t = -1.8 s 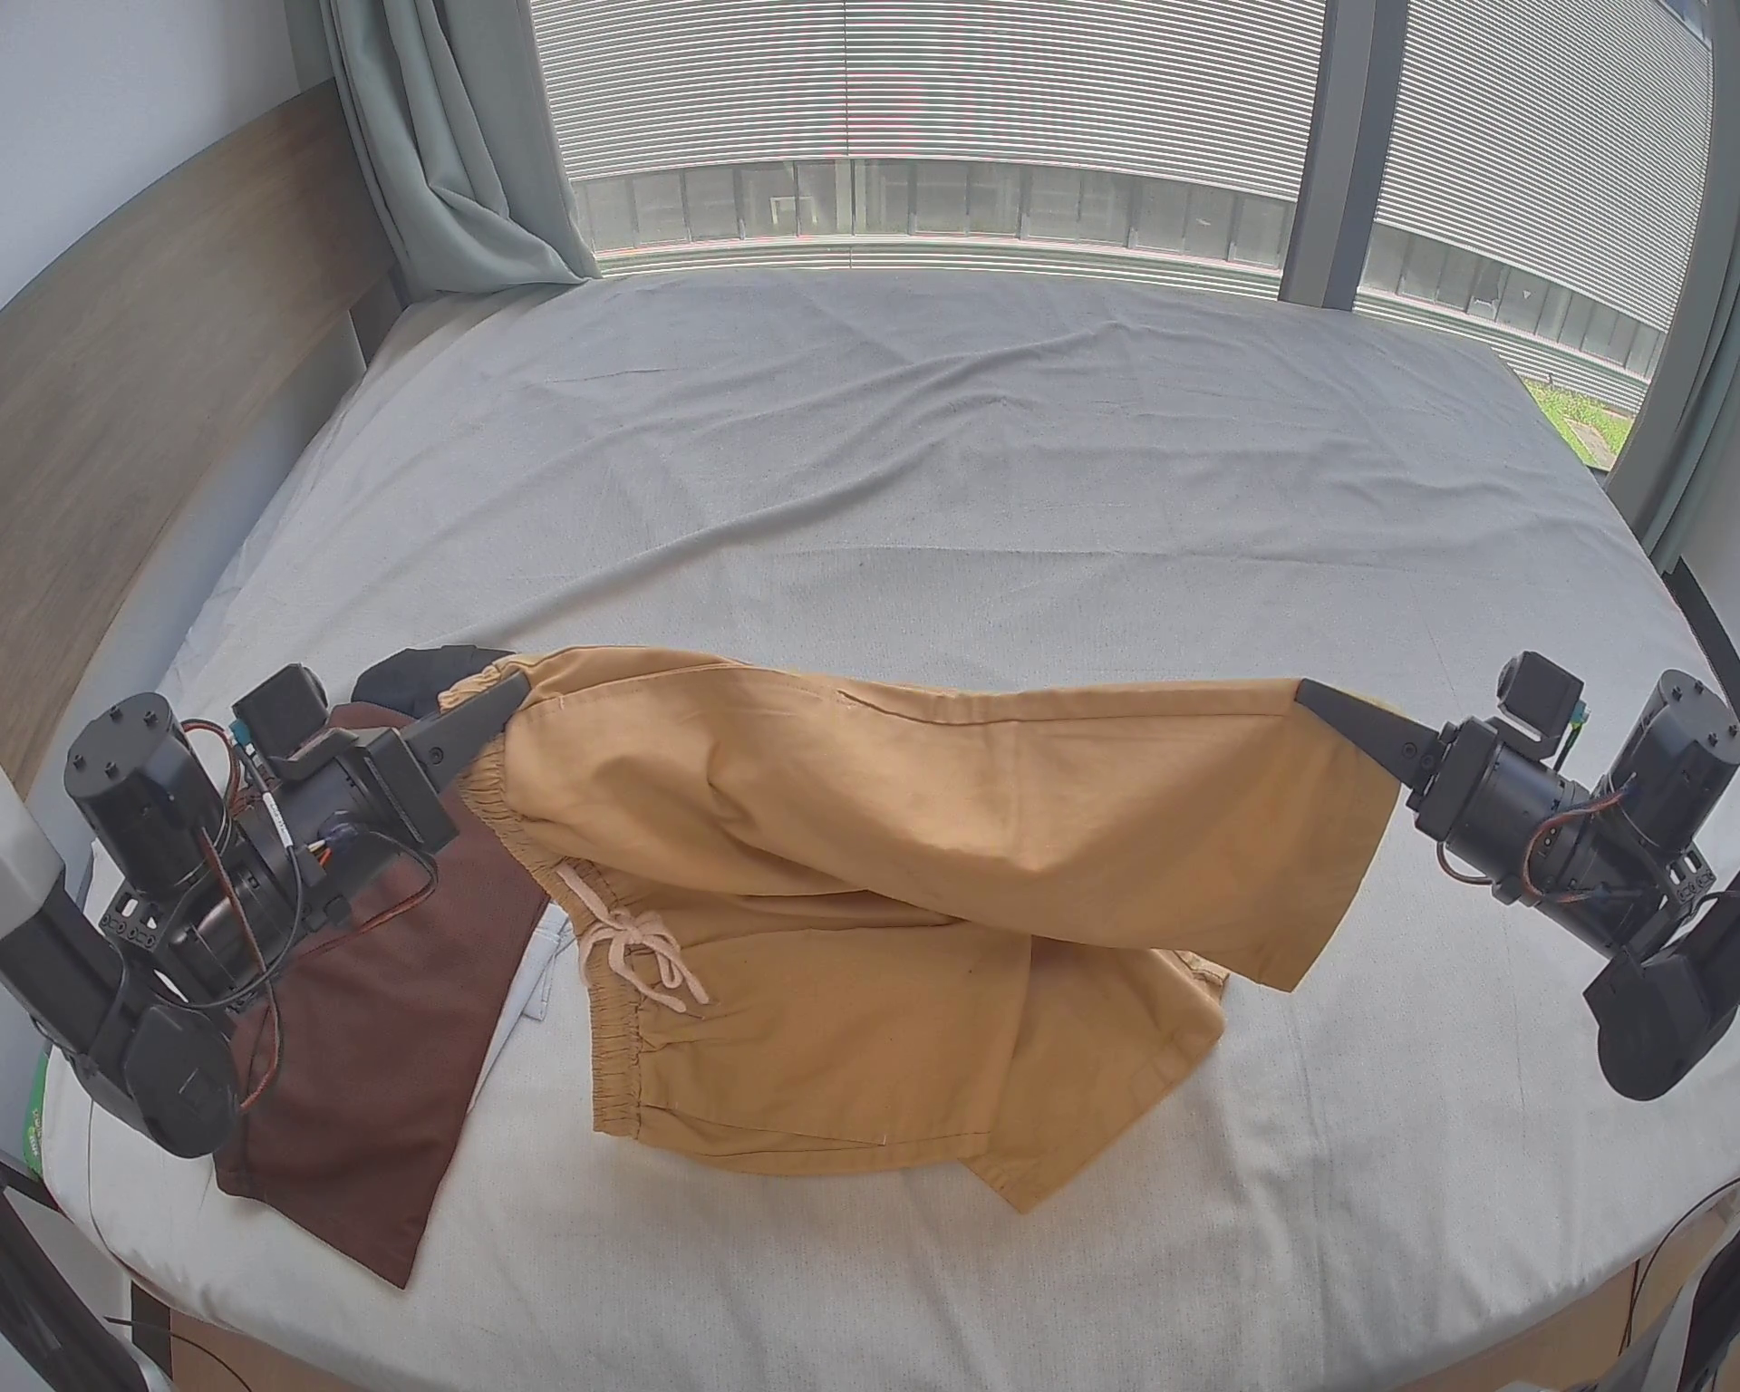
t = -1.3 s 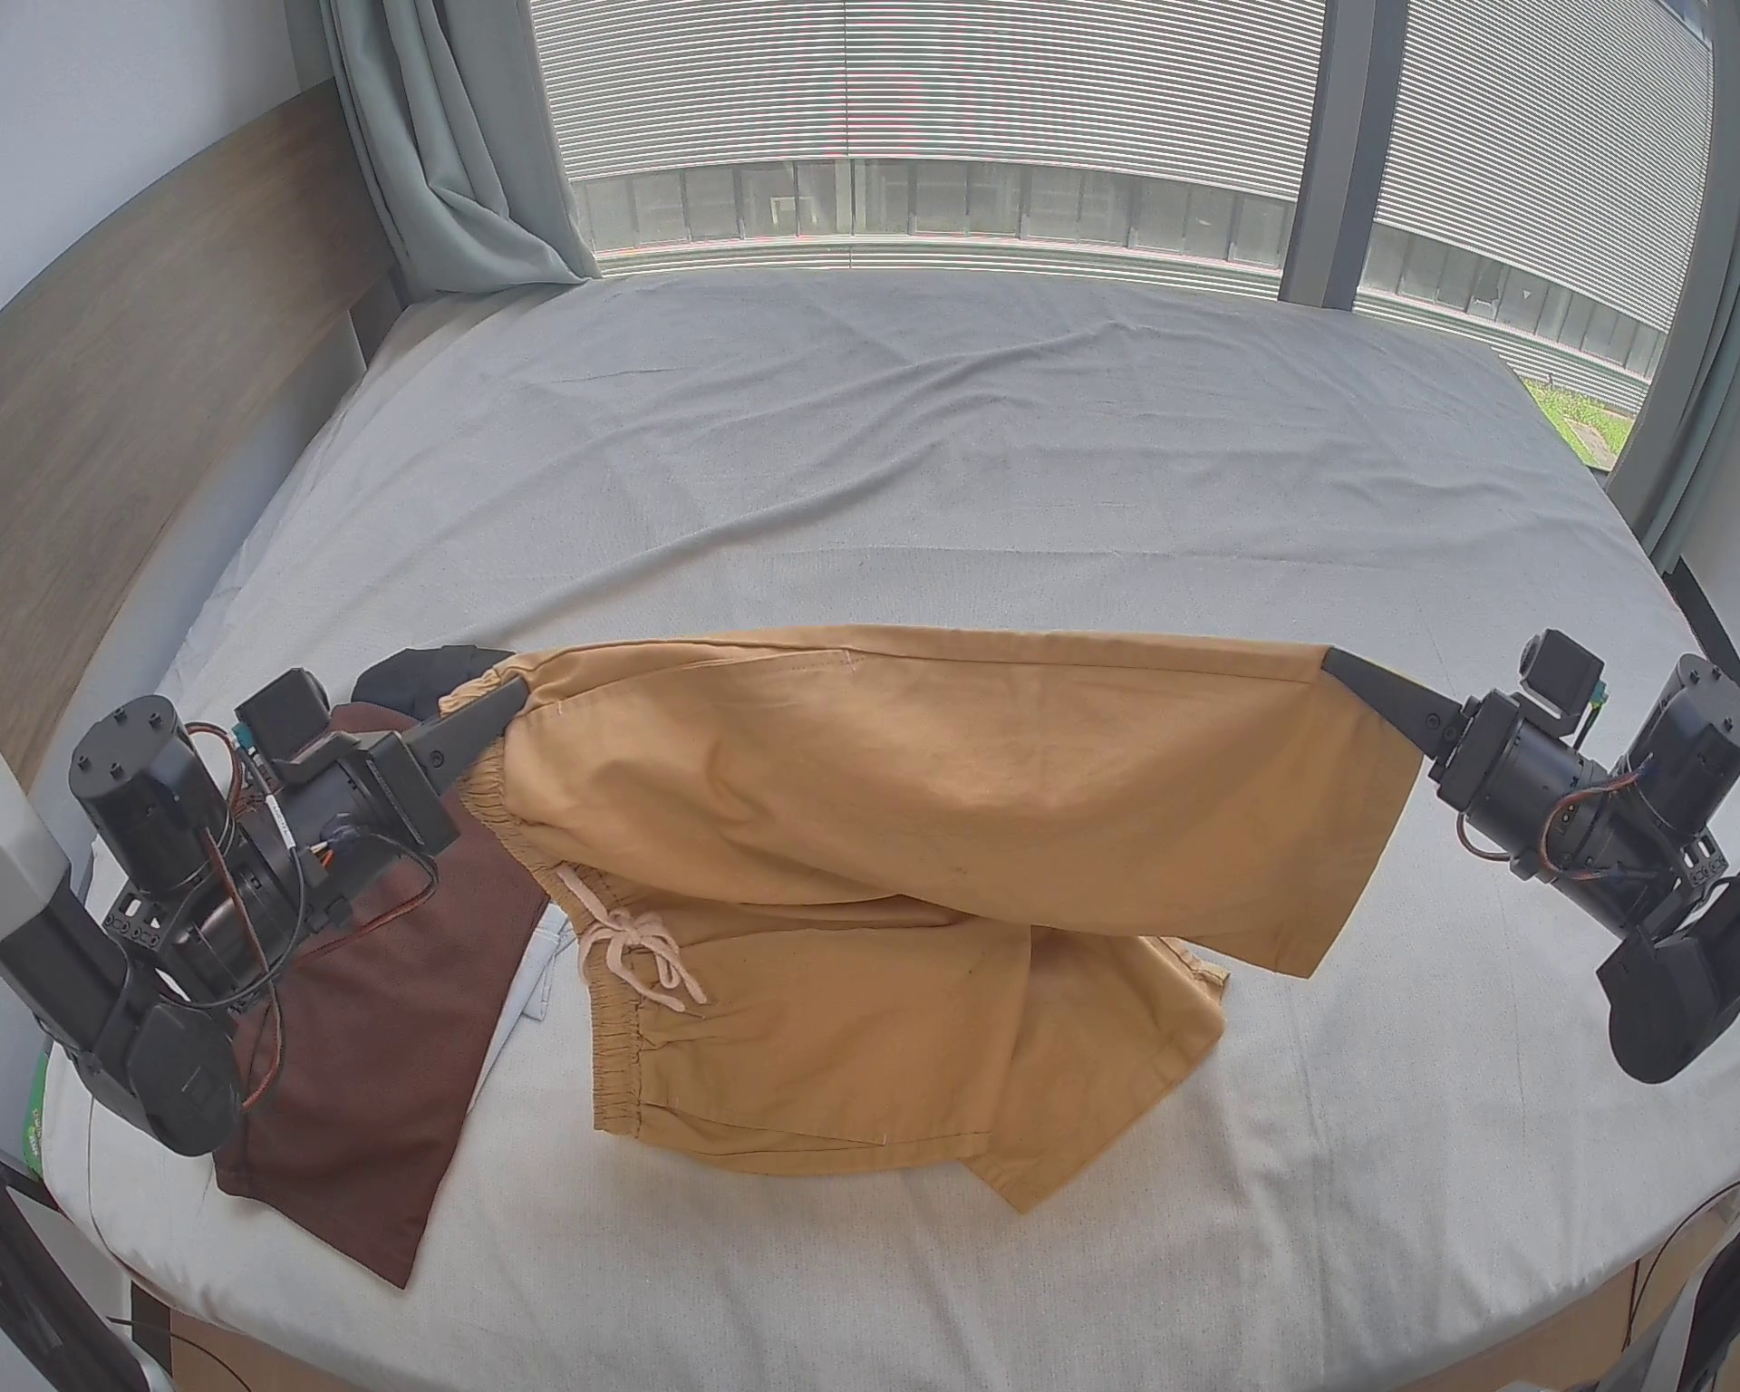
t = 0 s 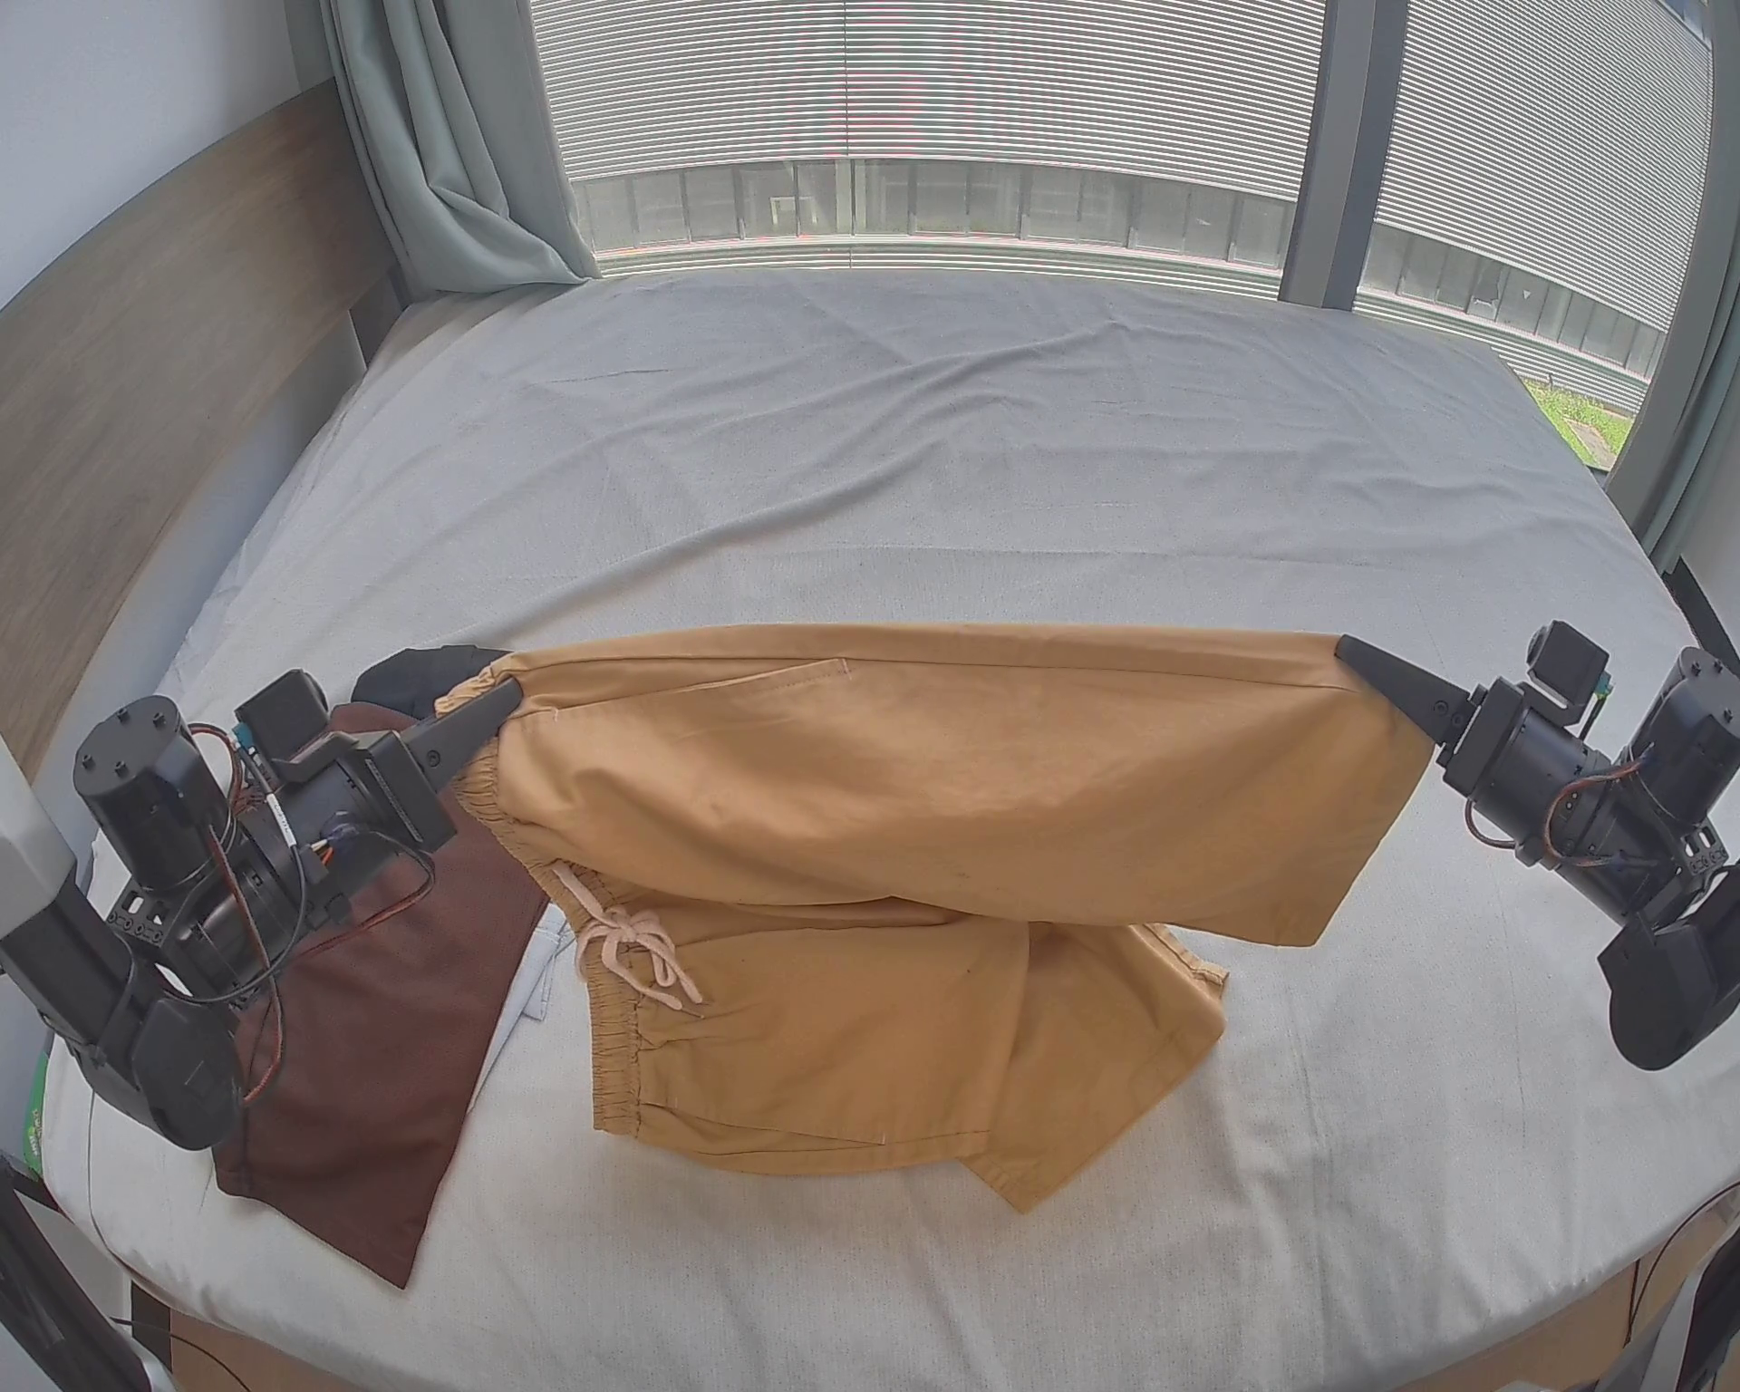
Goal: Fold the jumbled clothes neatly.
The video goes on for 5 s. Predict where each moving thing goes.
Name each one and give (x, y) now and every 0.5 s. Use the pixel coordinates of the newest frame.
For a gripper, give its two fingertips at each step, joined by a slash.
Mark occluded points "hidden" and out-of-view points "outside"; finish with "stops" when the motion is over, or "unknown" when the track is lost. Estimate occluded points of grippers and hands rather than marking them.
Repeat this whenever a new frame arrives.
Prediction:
tan drawstring shorts: (930, 862) (919, 865) (915, 852) (911, 840) (907, 831) (904, 830) (901, 832) (899, 845) (896, 862) stops
robot's left gripper: (507, 694)/(511, 693) (511, 696)/(516, 695) (527, 663)/(532, 661) (545, 658)/(549, 656) (555, 635)/(559, 632) (565, 623)/(569, 620) (582, 631)/(585, 628) (568, 665)/(618, 609) (571, 700)/(623, 640) (558, 731)/(613, 671) (544, 760)/(604, 705)
robot's right gripper: (1347, 641)/(1348, 642) (1314, 642)/(1315, 643) (1280, 586)/(1282, 587) (1245, 568)/(1246, 569) (1230, 553)/(1231, 554) (1211, 545)/(1213, 546) (1184, 551)/(1186, 552) (1161, 541)/(1199, 556) (1160, 613)/(1203, 626) (1158, 648)/(1201, 656) (1168, 696)/(1217, 698)

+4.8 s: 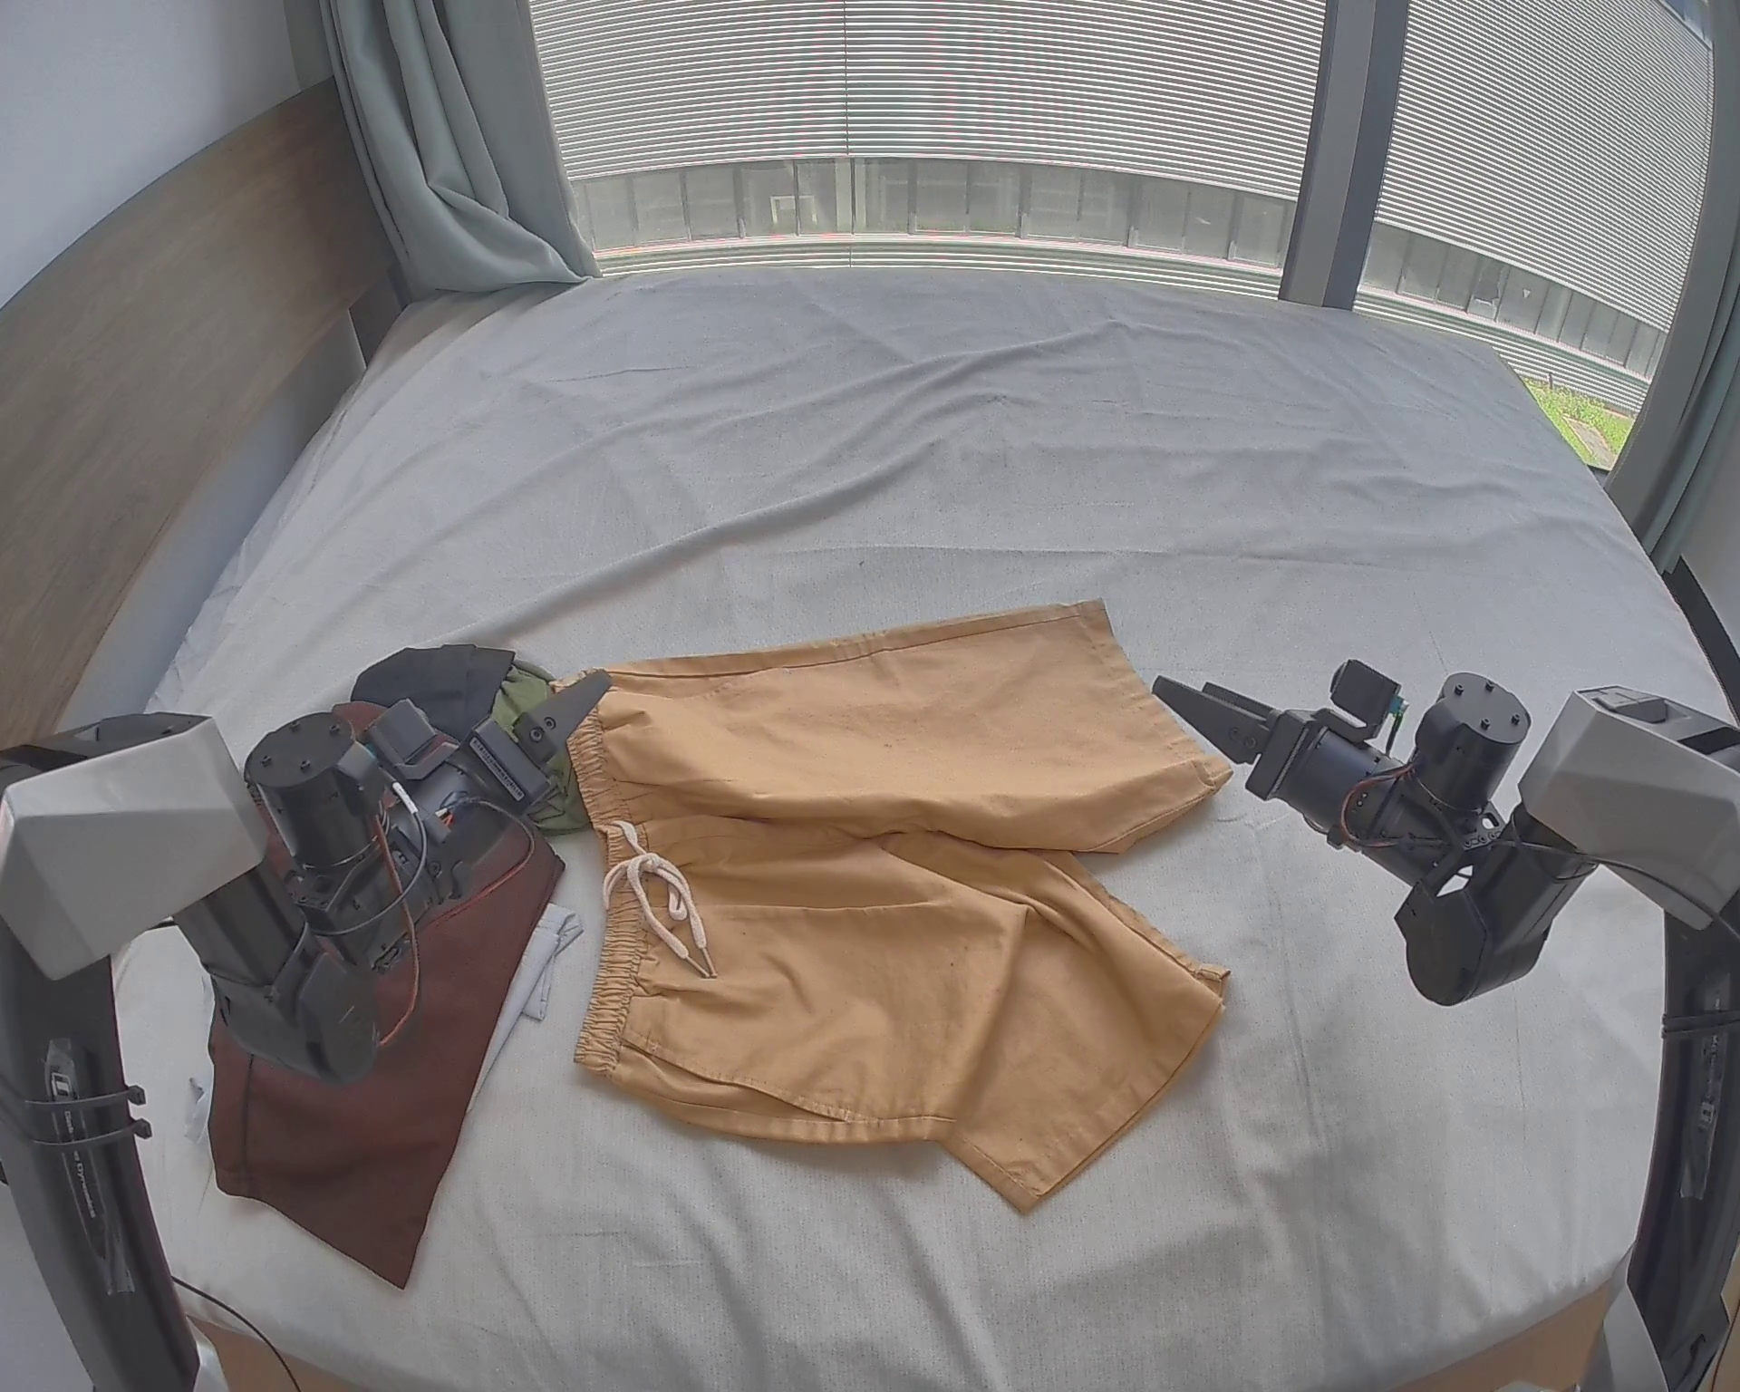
robot's left gripper: (549, 744)/(607, 686) (531, 772)/(595, 724) (526, 804)/(598, 785) (517, 872)/(598, 897) (533, 929)/(616, 970) (539, 946)/(622, 989) (539, 949)/(622, 991) stops
robot's right gripper: (1161, 681)/(1208, 686) (1186, 715)/(1234, 715) (1219, 766)/(1264, 763) (1217, 824)/(1264, 818) (1205, 874)/(1253, 869) (1179, 927)/(1231, 926) (1190, 957)/(1243, 965) (1176, 986)/(1230, 996) (1146, 975)/(1199, 992) (1160, 933)/(1208, 957) (1195, 939)/(1198, 940)

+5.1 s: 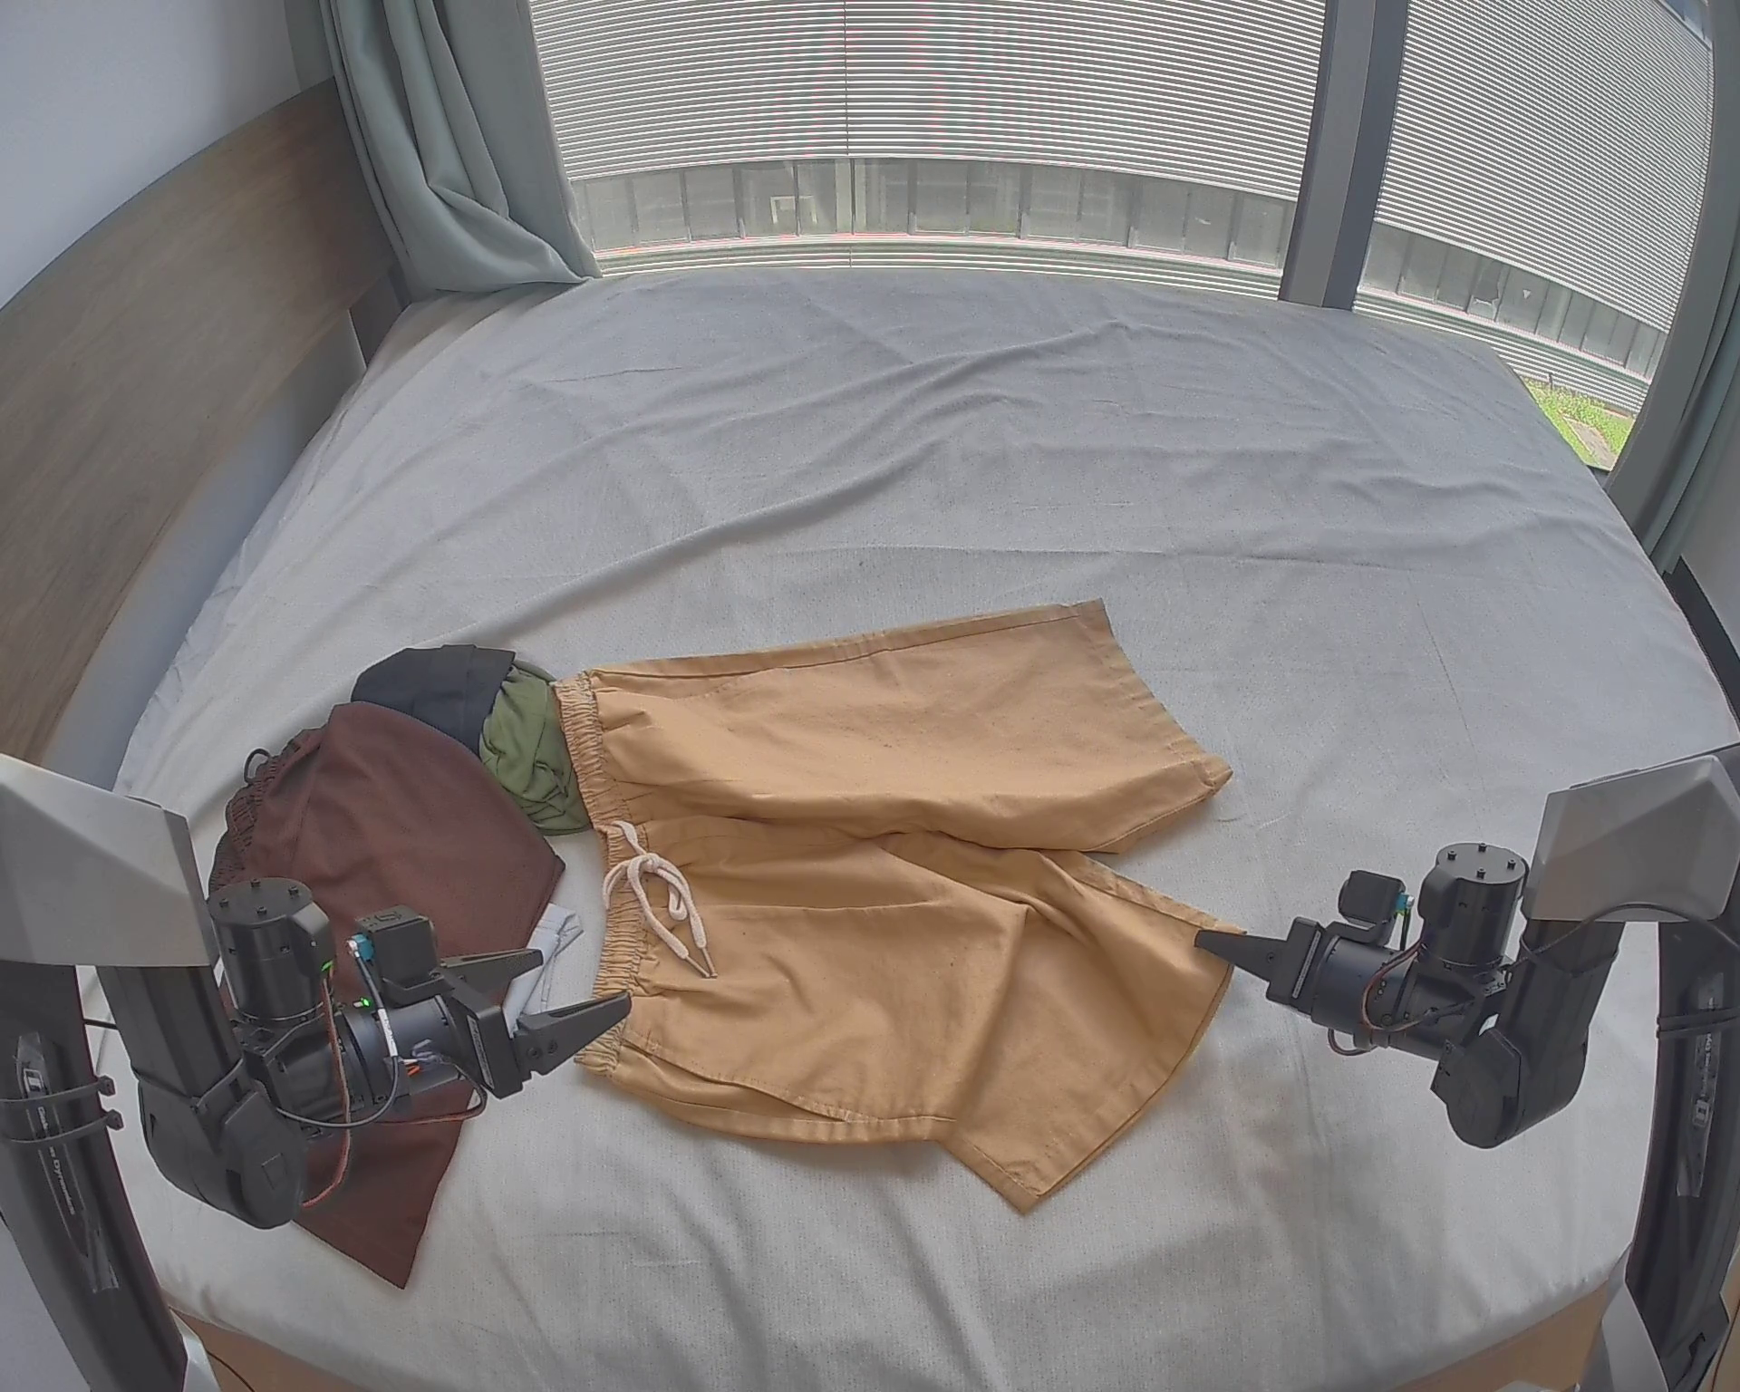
robot's left gripper: (542, 959)/(626, 1003) (544, 959)/(628, 1004) (542, 958)/(626, 1002) (543, 961)/(627, 1006) (542, 963)/(626, 1007) (543, 963)/(627, 1008) (543, 959)/(626, 1003) (542, 958)/(625, 1002) (543, 960)/(626, 1003) (546, 979)/(625, 1006) (557, 1015)/(635, 1037)
robot's right gripper: (1200, 934)/(1203, 935) (1213, 886)/(1215, 888) (1256, 825)/(1259, 827) (1231, 790)/(1234, 792) (1218, 793)/(1220, 795) (1196, 785)/(1233, 799) (1191, 867)/(1250, 878) (1194, 962)/(1258, 961) (1187, 1003)/(1250, 993) (1191, 988)/(1253, 977) (1190, 986)/(1252, 976)

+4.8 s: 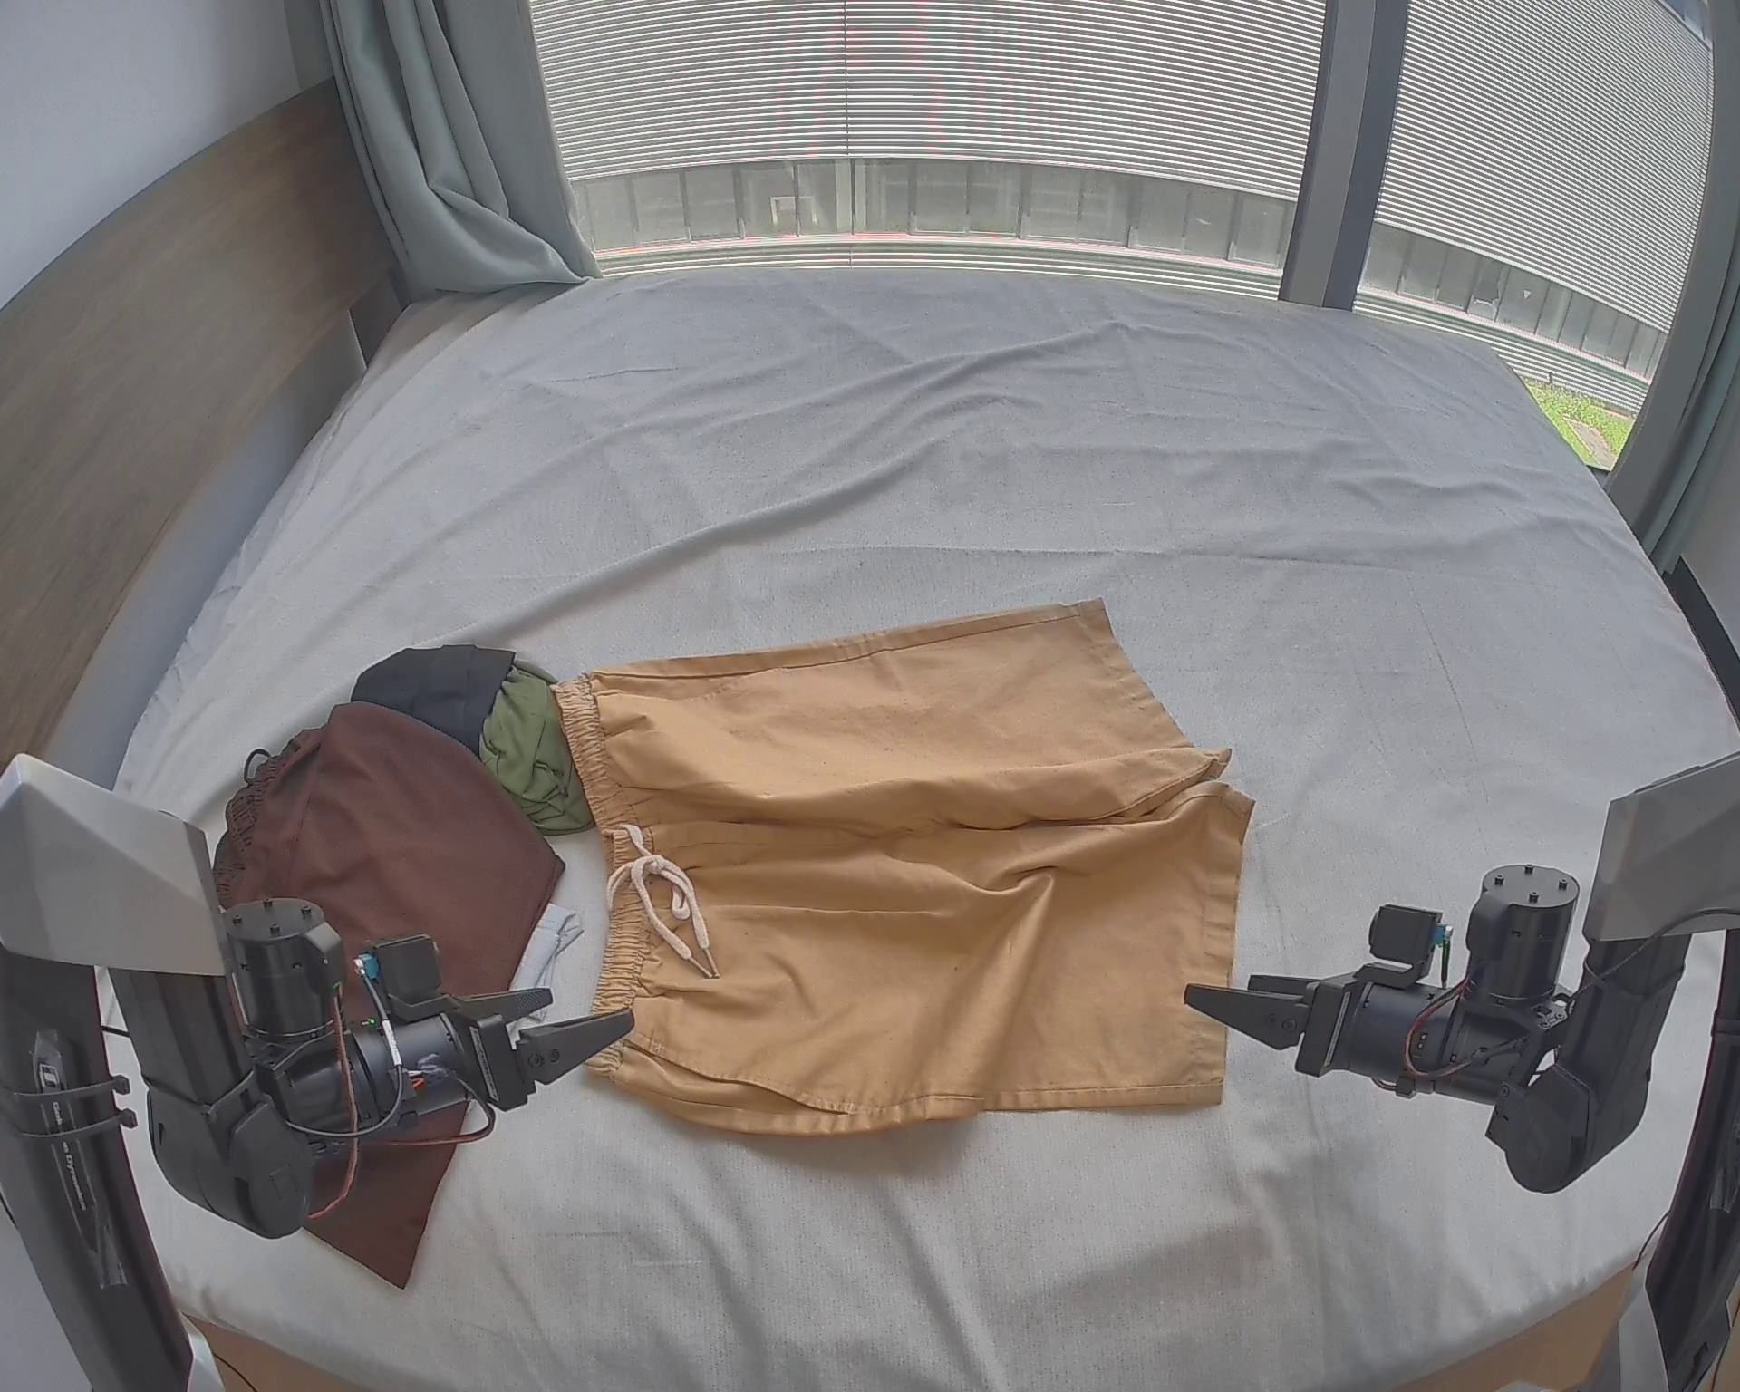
robot's left gripper: (551, 998)/(629, 1021) (567, 1042)/(645, 1062) (580, 1054)/(659, 1071) (590, 1043)/(662, 1052) (624, 1051)/(630, 1052) (619, 1047)/(625, 1047) (619, 1047)/(625, 1048) (619, 1047)/(624, 1047) (618, 1047)/(624, 1047) (608, 1060)/(614, 1060) (584, 1071)/(590, 1072)
robot's right gripper: (1191, 988)/(1253, 977) (1193, 982)/(1255, 973) (1193, 982)/(1255, 973) (1193, 982)/(1255, 972) (1197, 1006)/(1258, 993) (1196, 1054)/(1258, 1045) (1174, 1079)/(1236, 1069) (1168, 1072)/(1206, 1069) (1190, 1066)/(1193, 1066) (1212, 1075)/(1216, 1075) (1239, 1096)/(1242, 1095)

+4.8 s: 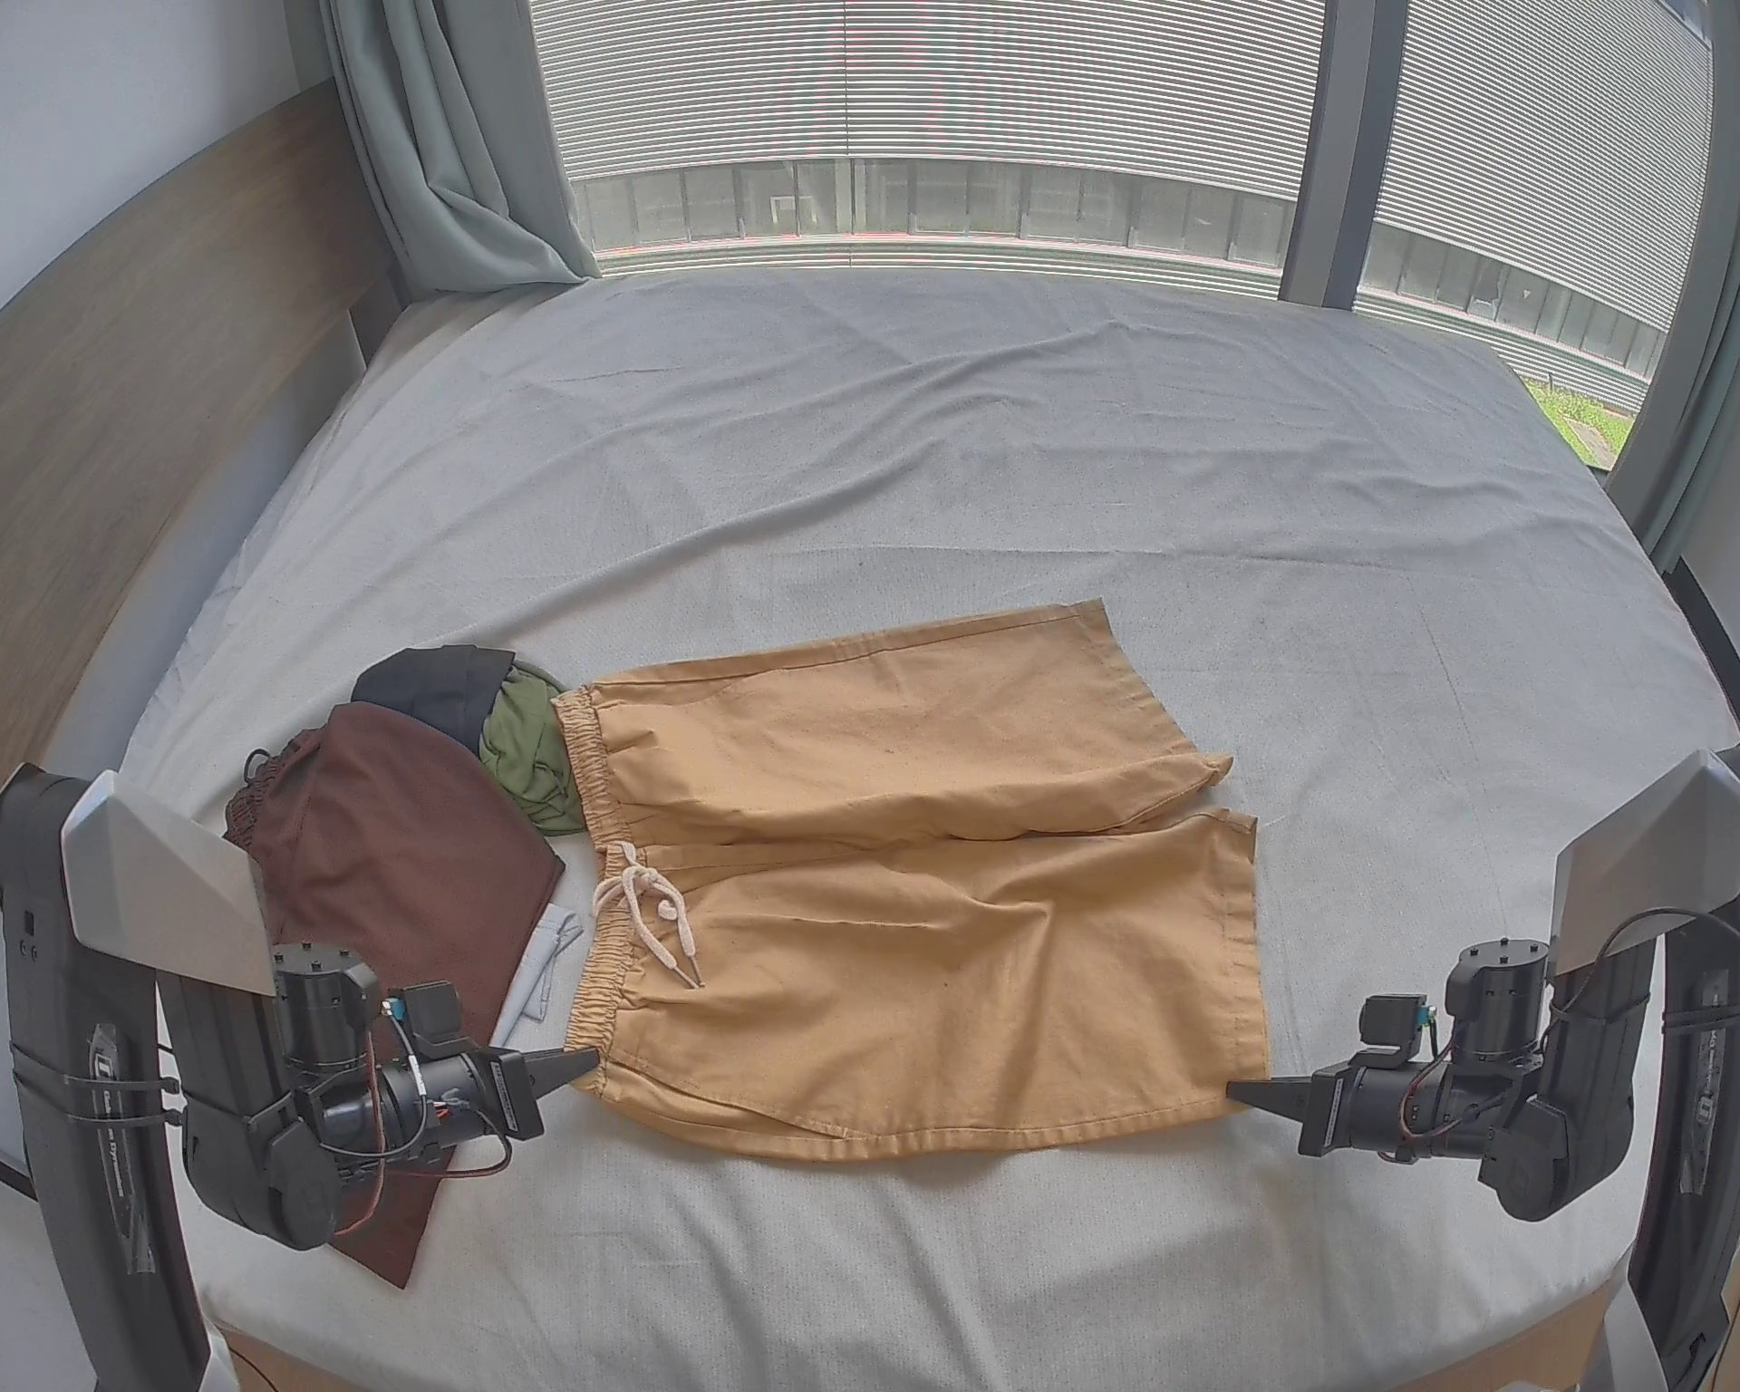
tan drawstring shorts: (919, 889) (916, 908) (913, 927) (911, 946) (906, 955) (905, 952) (904, 946) (903, 939) (905, 929) (905, 914) (903, 898)
robot's left gripper: (590, 1059)/(595, 1060) (580, 1108)/(586, 1110) (564, 1137)/(569, 1139) (562, 1169)/(567, 1173) (561, 1195)/(566, 1199) (558, 1170)/(562, 1175) (556, 1130)/(561, 1135) (559, 1115)/(564, 1119) (562, 1080)/(567, 1084) (561, 1037)/(566, 1040) (557, 1016)/(562, 1018)
robot's right gripper: (1231, 1084)/(1234, 1083) (1242, 1117)/(1246, 1116) (1247, 1147)/(1251, 1145) (1250, 1173)/(1254, 1171) (1247, 1179)/(1250, 1176) (1247, 1164)/(1250, 1161) (1252, 1123)/(1254, 1120) (1250, 1102)/(1252, 1098) (1259, 1070)/(1261, 1067) (1275, 1027)/(1277, 1024) (1285, 983)/(1287, 979)

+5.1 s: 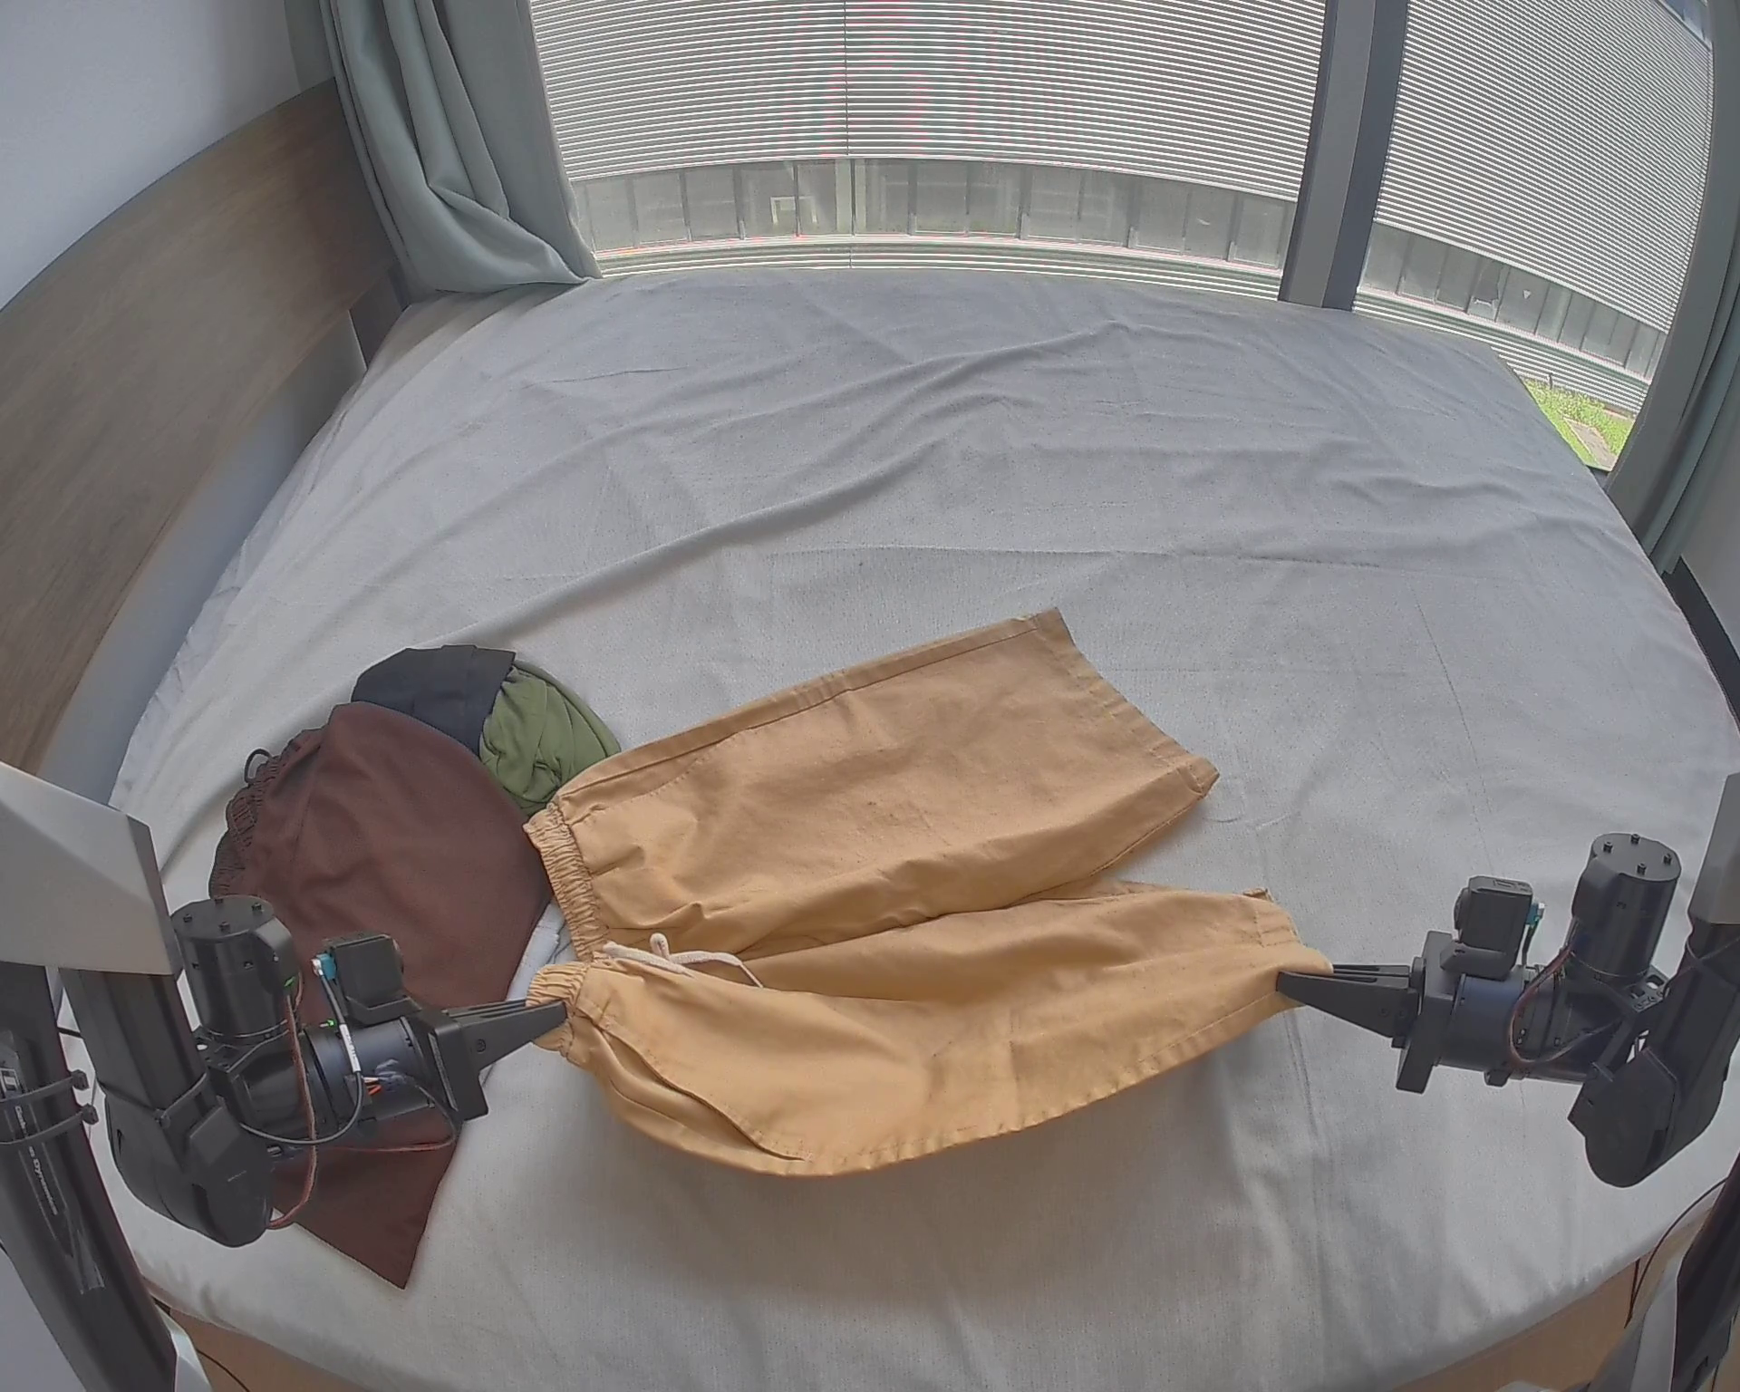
tan drawstring shorts: (903, 894) (889, 872) (879, 851) (885, 835) (891, 819) (893, 806) (889, 797) (885, 794) (881, 799) stops
robot's left gripper: (556, 1010)/(560, 1012) (543, 975)/(548, 976) (536, 955)/(542, 957) (528, 934)/(534, 934) (524, 894)/(529, 893) (524, 886)/(529, 884) (515, 858)/(519, 856) (517, 851)/(522, 848) (524, 856)/(529, 853) (469, 845)/(536, 800) (466, 843)/(534, 797)
robot's right gripper: (1282, 976)/(1284, 973) (1278, 917)/(1280, 915) (1287, 828)/(1289, 826) (1267, 723)/(1268, 722) (1236, 655)/(1238, 654) (1199, 612)/(1201, 611) (1168, 586)/(1169, 586) (1150, 577)/(1152, 578) (1141, 591)/(1143, 592) (1122, 589)/(1155, 595) (1129, 621)/(1162, 628)

